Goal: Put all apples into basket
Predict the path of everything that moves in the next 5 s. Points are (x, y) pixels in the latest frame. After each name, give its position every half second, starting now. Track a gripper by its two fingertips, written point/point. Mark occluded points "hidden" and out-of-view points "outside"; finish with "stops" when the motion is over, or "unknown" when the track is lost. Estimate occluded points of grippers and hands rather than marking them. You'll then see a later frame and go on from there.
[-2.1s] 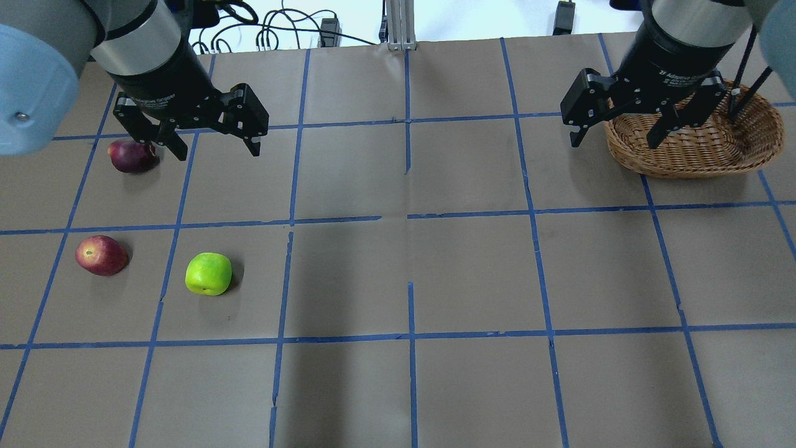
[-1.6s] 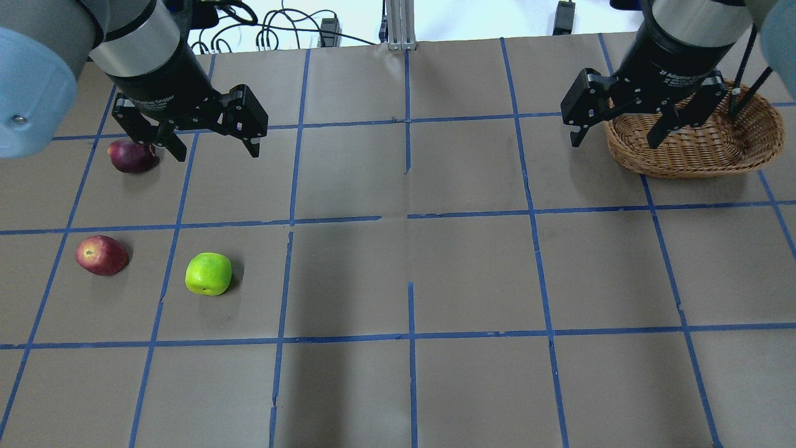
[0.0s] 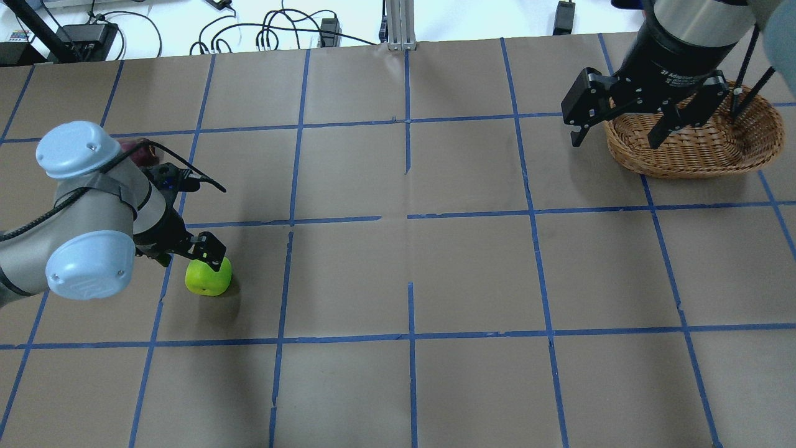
green apple: (209, 274) (207, 274) (222, 252) (276, 224) (361, 210) (396, 203) (409, 194) (424, 186) stops
robot's left gripper: (172, 261)/(218, 265) (186, 277)/(229, 279) (197, 266)/(234, 263) (263, 220)/(303, 213) (355, 213)/(390, 199) (382, 211)/(414, 191) (367, 186)/(404, 160) (292, 146)/(336, 125) (169, 143)/(220, 140) (76, 161)/(124, 168) (47, 202)/(90, 208)
robot's right gripper: (576, 141)/(647, 143) (576, 141)/(647, 143) (576, 141)/(647, 144) (576, 144)/(646, 147) (577, 138)/(642, 142) (571, 133)/(631, 138) (560, 138)/(618, 142) (487, 148)/(541, 145) (427, 162)/(474, 154) (415, 168)/(458, 161) (406, 183)/(447, 176)

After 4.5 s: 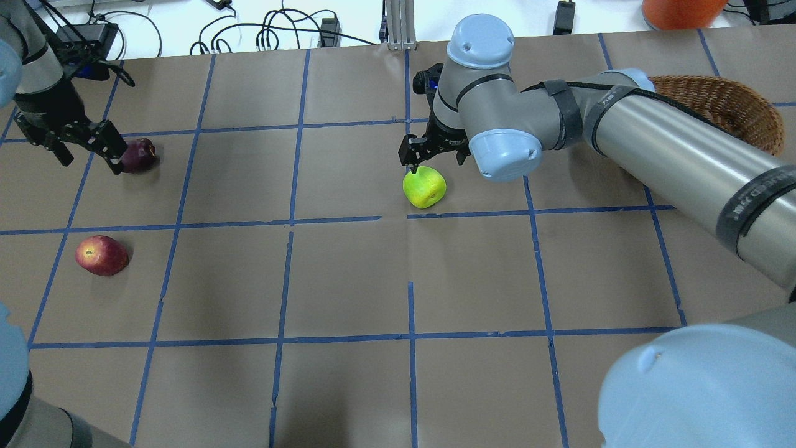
green apple: (424, 187) (425, 187) (426, 188) (448, 167) (528, 123) (683, 91) (734, 112) (744, 121) stops
red apple: (102, 255) (102, 255) (102, 255) (101, 255) (102, 244) (113, 206) (183, 183) (250, 185) (313, 193) (377, 202) (400, 205)
robot's left gripper: (71, 164)/(119, 171) (47, 206)/(90, 212) (78, 243)/(116, 246) (91, 255)/(126, 258) (90, 252)/(120, 255) (101, 210)/(135, 211) (167, 189)/(203, 182) (264, 182)/(299, 168) (367, 196)/(397, 178) (383, 213)/(419, 191) (334, 180)/(374, 160)
robot's right gripper: (414, 169)/(457, 162) (406, 183)/(447, 177) (404, 187)/(444, 180) (412, 176)/(448, 171) (507, 103)/(548, 103) (663, 80)/(708, 77) (718, 111)/(761, 105) (719, 119)/(767, 113) (713, 103)/(763, 96) (627, 98)/(676, 93) (536, 109)/(584, 109)

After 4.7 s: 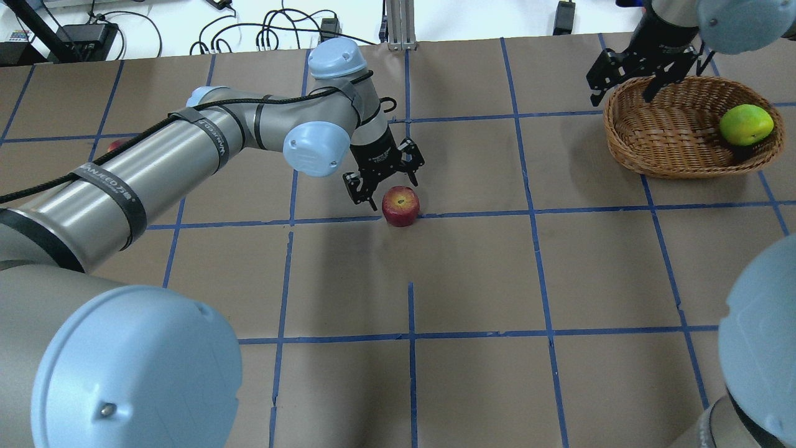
red apple: (400, 205) (400, 205) (400, 205) (400, 205) (400, 205) (417, 191) (530, 149) (643, 108) (689, 116) (708, 124) (705, 126)
dark red apple: (132, 154) (132, 154) (132, 154) (132, 154) (132, 154) (135, 154) (136, 152) (138, 150) (190, 148) (277, 168) (389, 210)
robot's left gripper: (375, 206)/(412, 184) (296, 165)/(340, 150) (201, 138)/(247, 139) (121, 132)/(160, 142) (104, 143)/(139, 156) (117, 145)/(150, 157) (121, 145)/(153, 157) (123, 143)/(154, 154) (146, 145)/(181, 151) (267, 154)/(309, 151) (370, 209)/(412, 204)
robot's right gripper: (594, 103)/(642, 99) (501, 115)/(550, 118) (426, 150)/(473, 157) (380, 192)/(424, 200) (376, 209)/(418, 216) (384, 196)/(417, 201) (464, 133)/(500, 141) (619, 109)/(659, 110) (685, 120)/(723, 117) (691, 129)/(729, 126) (692, 111)/(742, 108)

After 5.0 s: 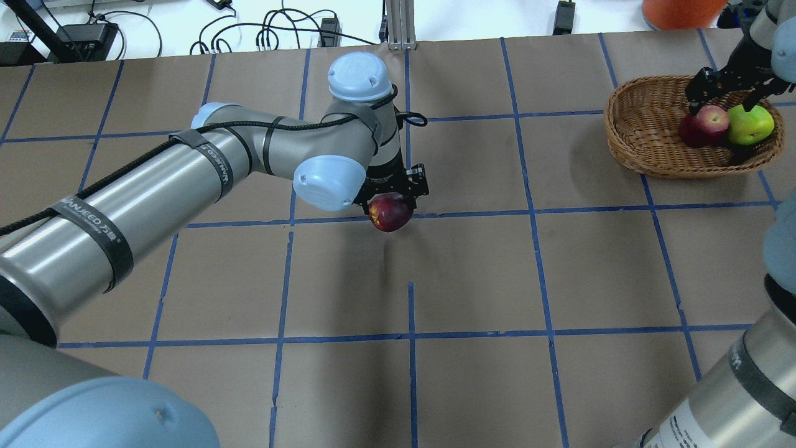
dark red apple: (389, 210) (389, 207) (388, 204) (388, 204) (388, 204) (388, 204) (388, 205) (388, 206) (412, 184) (505, 123) (637, 110)
robot's left gripper: (368, 207)/(410, 202) (374, 213)/(416, 202) (336, 196)/(382, 182) (248, 176)/(306, 165) (193, 166)/(258, 156) (174, 154)/(241, 143) stops
robot's right gripper: (693, 113)/(743, 109) (647, 99)/(697, 96) (578, 105)/(627, 106) (506, 112)/(555, 123) (434, 143)/(479, 161) (383, 170)/(421, 191) (376, 185)/(411, 205) (377, 199)/(411, 219) (384, 184)/(414, 199) (486, 118)/(520, 132) (614, 108)/(653, 113)

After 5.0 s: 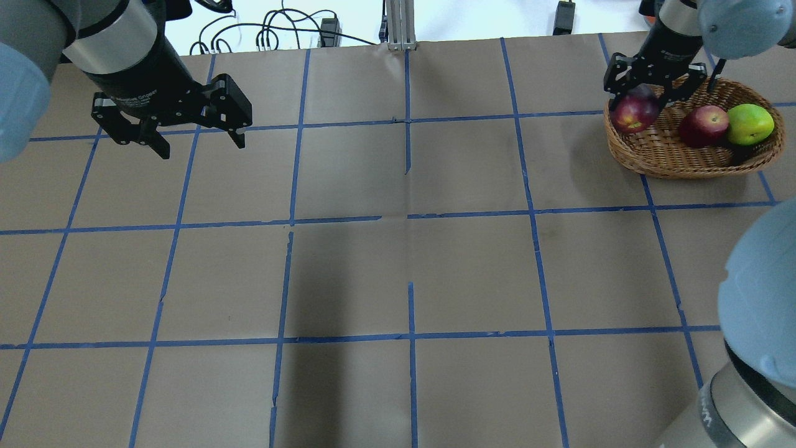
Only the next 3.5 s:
dark red apple: (636, 109) (665, 117) (670, 111) (672, 102) (672, 101) hidden hidden hidden
robot's right gripper: (609, 107)/(648, 113) (649, 115)/(687, 115) (649, 111)/(698, 111) (641, 91)/(697, 87) (569, 101)/(630, 98) (548, 140)/(612, 142) (564, 154)/(631, 157) (568, 149)/(637, 153)

